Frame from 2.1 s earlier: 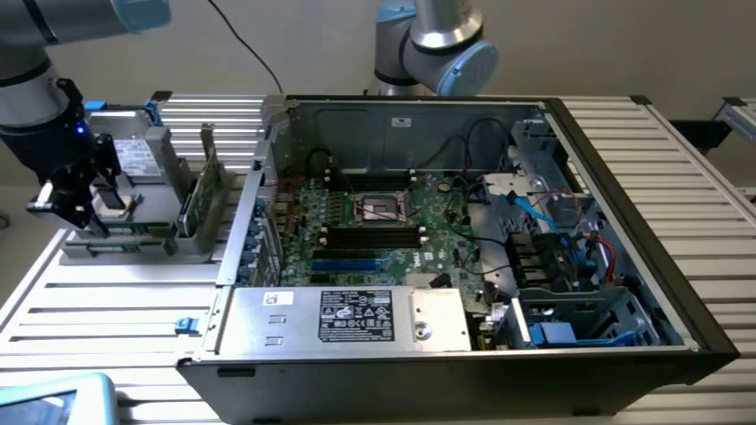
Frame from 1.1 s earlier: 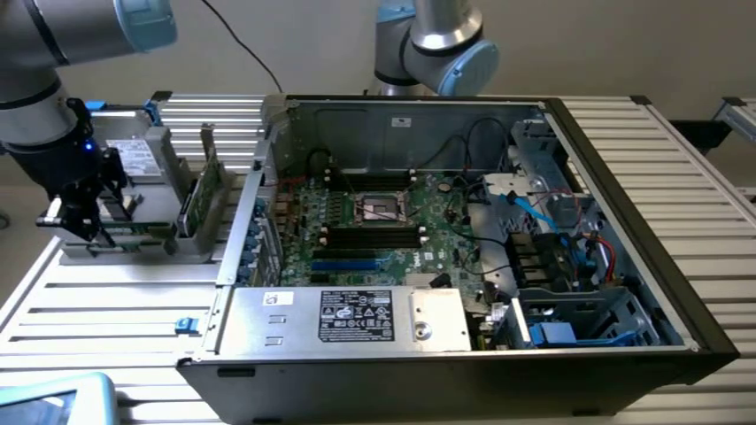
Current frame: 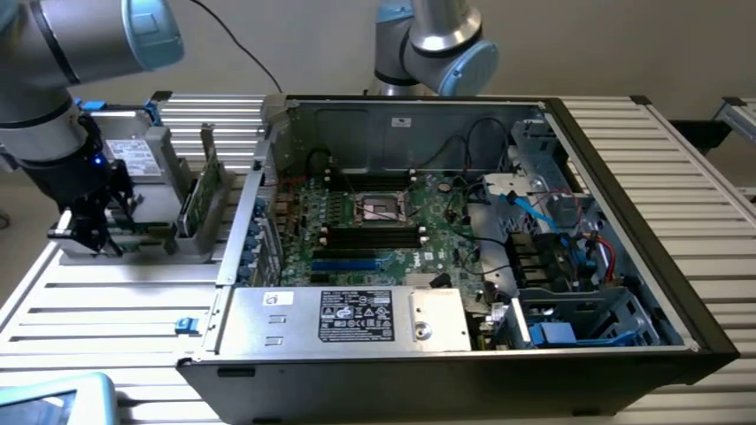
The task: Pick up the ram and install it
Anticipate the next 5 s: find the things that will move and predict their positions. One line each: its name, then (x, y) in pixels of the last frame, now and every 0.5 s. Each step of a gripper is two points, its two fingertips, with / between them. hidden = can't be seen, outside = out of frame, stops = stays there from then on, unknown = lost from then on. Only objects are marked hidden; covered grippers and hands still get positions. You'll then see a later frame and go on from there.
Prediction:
green RAM stick: (119, 247) (119, 247) (119, 247) (119, 247) (119, 247) (119, 246) (119, 246) (116, 241) (113, 236) (108, 230) (102, 221)
gripper: (127, 229)/(113, 254) (128, 235)/(117, 255) (127, 238)/(118, 254) (128, 239)/(119, 255) (129, 239)/(120, 256) (128, 242)/(122, 254) (126, 244)/(125, 247) (124, 239)/(122, 242) (122, 234)/(120, 237) (119, 228)/(118, 231) (114, 219)/(113, 222)

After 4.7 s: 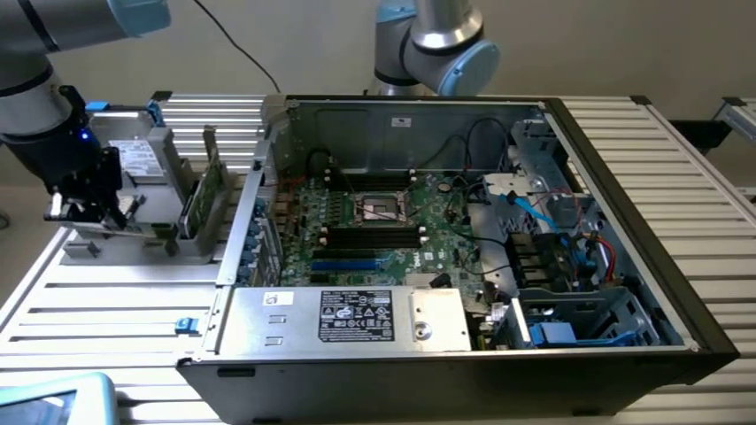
green RAM stick: (106, 228) (99, 217) (91, 206) (83, 195) (74, 182) (63, 169) (52, 153) (46, 138) (47, 123) (52, 110) (70, 104)
gripper: (118, 225)/(116, 228) (111, 215)/(110, 217) (105, 205)/(103, 208) (99, 196)/(97, 199) (90, 183)/(89, 185) (81, 169)/(79, 172) (71, 154)/(70, 157) (65, 139)/(63, 141) (64, 123)/(62, 126) (71, 110)/(69, 112) (88, 103)/(86, 105)

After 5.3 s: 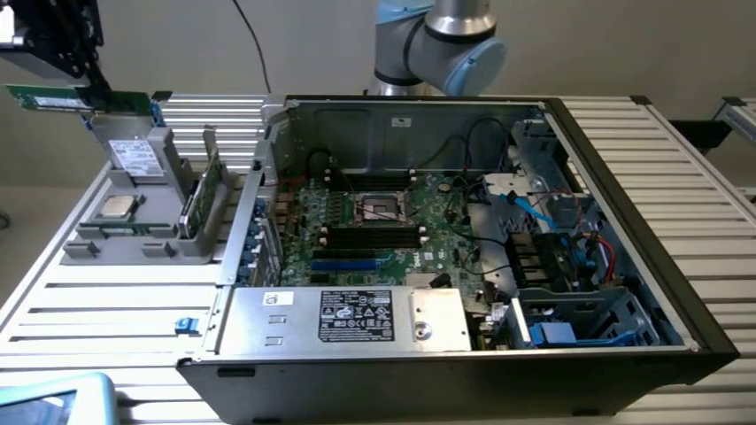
green RAM stick: (80, 100) (104, 99) (127, 99) (150, 99) (172, 99) (194, 98) (216, 98) (239, 98) (261, 98) (283, 98) (305, 97)
gripper: (100, 101)/(99, 104) (122, 99)/(120, 102) (144, 99)/(143, 102) (166, 98)/(165, 101) (188, 98)/(187, 101) (211, 98)/(210, 101) (233, 98)/(232, 100) (255, 98)/(254, 100) (277, 97)/(276, 100) (299, 97)/(299, 100) (321, 97)/(321, 100)

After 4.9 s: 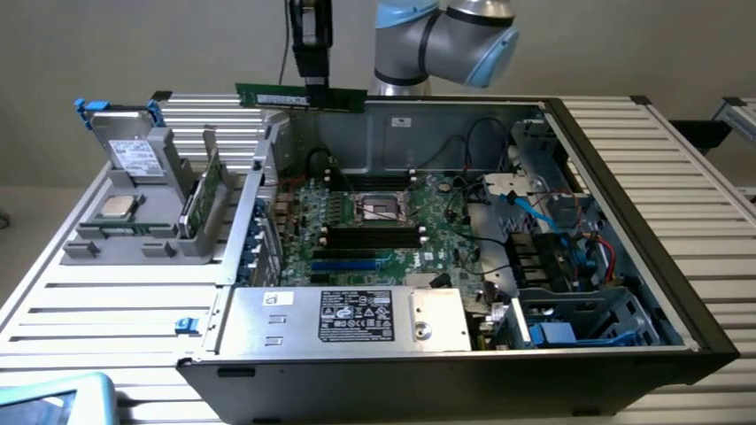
green RAM stick: (301, 98) (318, 95) (335, 92) (352, 89) (368, 88) (374, 86) (377, 85) (377, 86) stops
gripper: (316, 97)/(316, 100) (337, 96)/(337, 98) (351, 91)/(351, 94) (366, 88)/(366, 91) (382, 86)/(382, 88) (392, 83)/(392, 85) (392, 83)/(393, 85) (392, 83)/(393, 85) (392, 83)/(393, 85) stops

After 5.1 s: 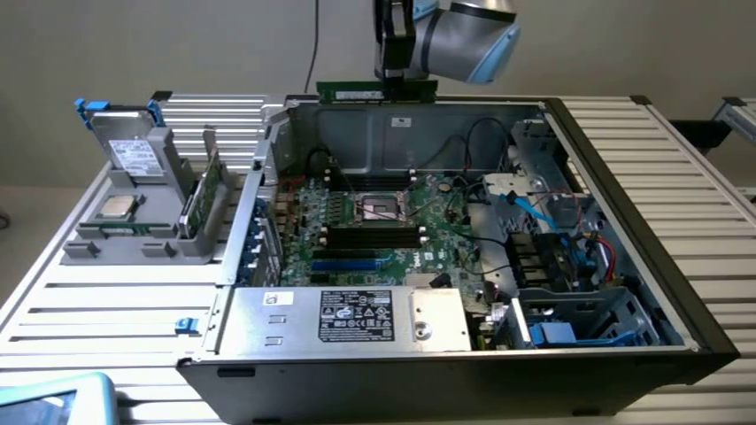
green RAM stick: (377, 92) (377, 100) (377, 108) (377, 117) (377, 125) (377, 134) (377, 142) (376, 150) (376, 158) (376, 164) (376, 169)
gripper: (392, 90)/(393, 92) (392, 98)/(392, 100) (391, 105)/(392, 108) (391, 113)/(391, 115) (390, 122)/(391, 124) (390, 131)/(391, 133) (390, 140)/(390, 142) (390, 148)/(390, 151) (389, 156)/(390, 158) (390, 161)/(391, 164) (390, 167)/(391, 169)

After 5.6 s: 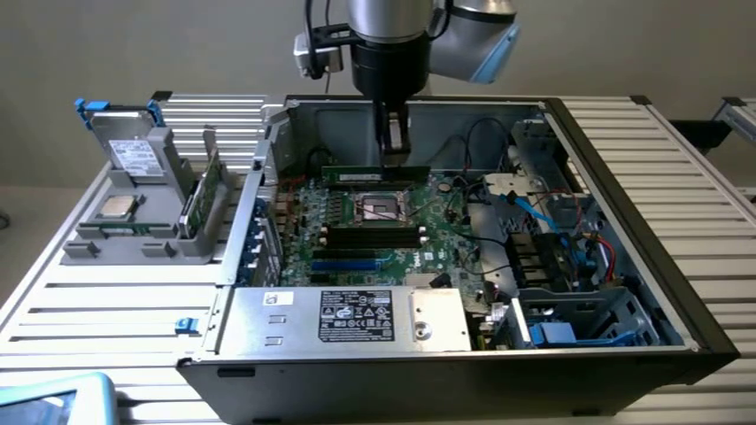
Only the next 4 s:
green RAM stick: (376, 176) (376, 181) (376, 186) (376, 191) (376, 196) (376, 201) (376, 206) (376, 212) (376, 216)
gripper: (389, 173)/(390, 176) (389, 178)/(389, 181) (389, 184)/(389, 186) (388, 189)/(389, 192) (388, 195)/(388, 197) (388, 200)/(388, 202) (387, 205)/(388, 207) (387, 210)/(387, 212) (387, 215)/(387, 217)

